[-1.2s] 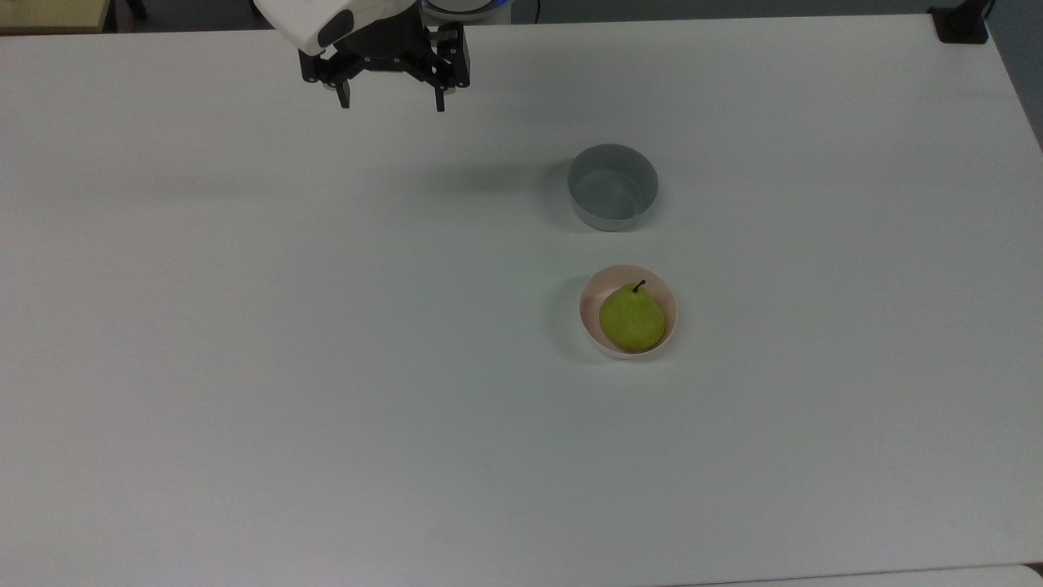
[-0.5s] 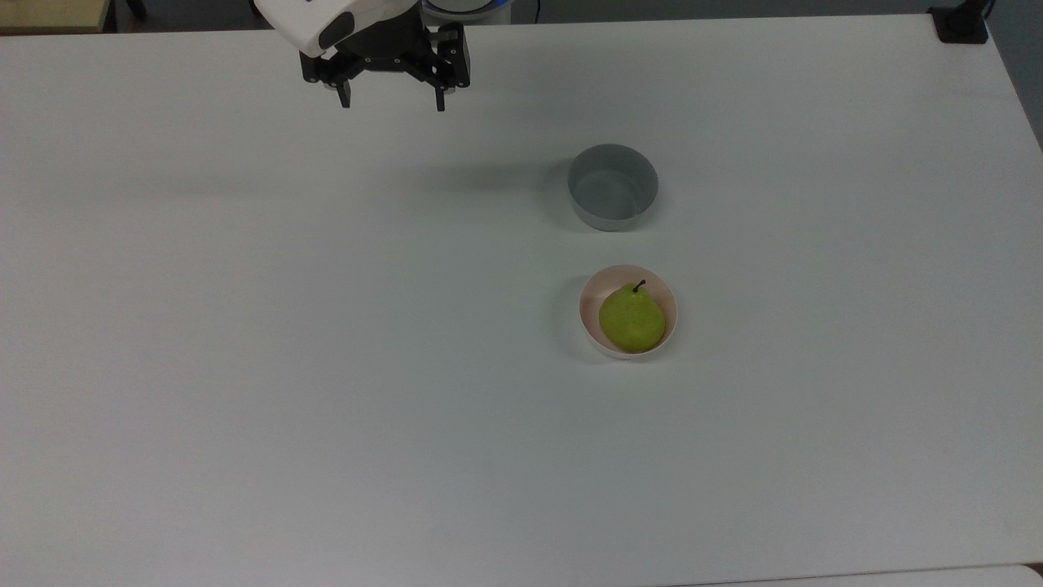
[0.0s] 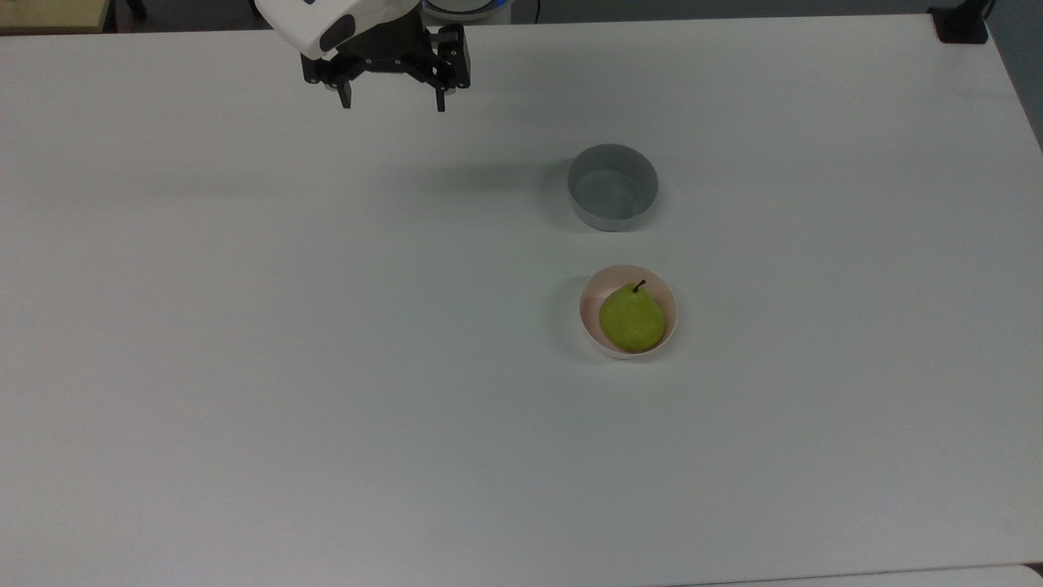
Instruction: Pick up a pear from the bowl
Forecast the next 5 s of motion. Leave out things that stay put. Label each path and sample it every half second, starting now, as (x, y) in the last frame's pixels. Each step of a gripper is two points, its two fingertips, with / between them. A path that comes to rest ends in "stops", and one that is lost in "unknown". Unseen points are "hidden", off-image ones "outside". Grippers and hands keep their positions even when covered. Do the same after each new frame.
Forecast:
green pear: (632, 318) (632, 318) (632, 318) (632, 318) (632, 318) (633, 319) (635, 323) (632, 316) (586, 272) (478, 216) (422, 224)
gripper: (352, 99)/(437, 103) (414, 106)/(501, 103) (556, 190)/(642, 187) (604, 275)/(686, 276) (602, 290)/(679, 288) (601, 304)/(671, 301) (611, 309)/(658, 306) (606, 310)/(651, 308) (573, 255)/(625, 254) (444, 185)/(495, 182) (386, 194)/(434, 193)

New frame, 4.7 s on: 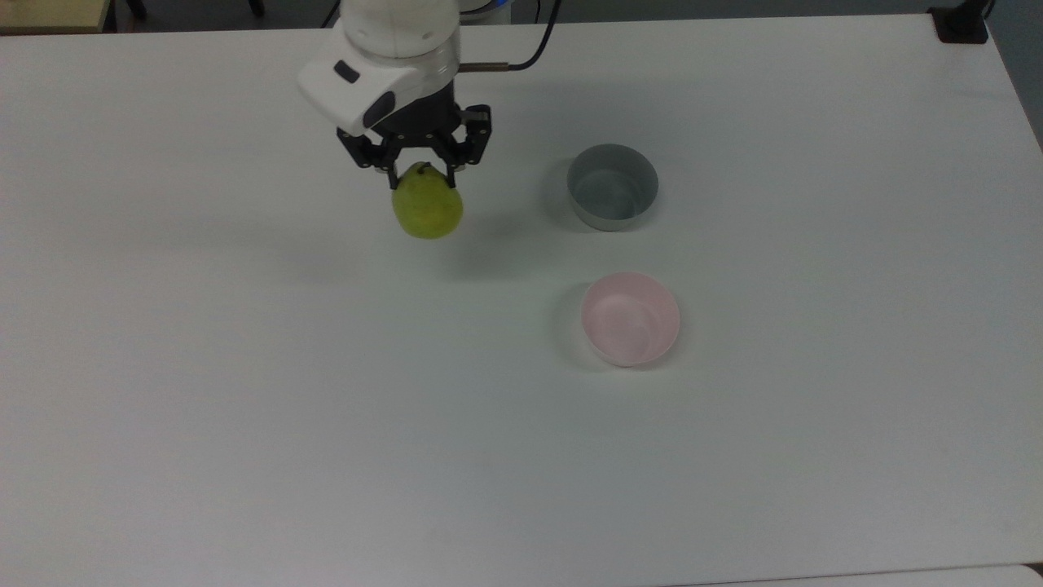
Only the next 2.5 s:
green pear: (427, 202) (419, 236) (417, 253) stops
gripper: (399, 180)/(449, 179) (392, 216)/(438, 215) (392, 233)/(435, 232) (376, 231)/(447, 228) (357, 195)/(437, 194) (329, 97)/(416, 99)

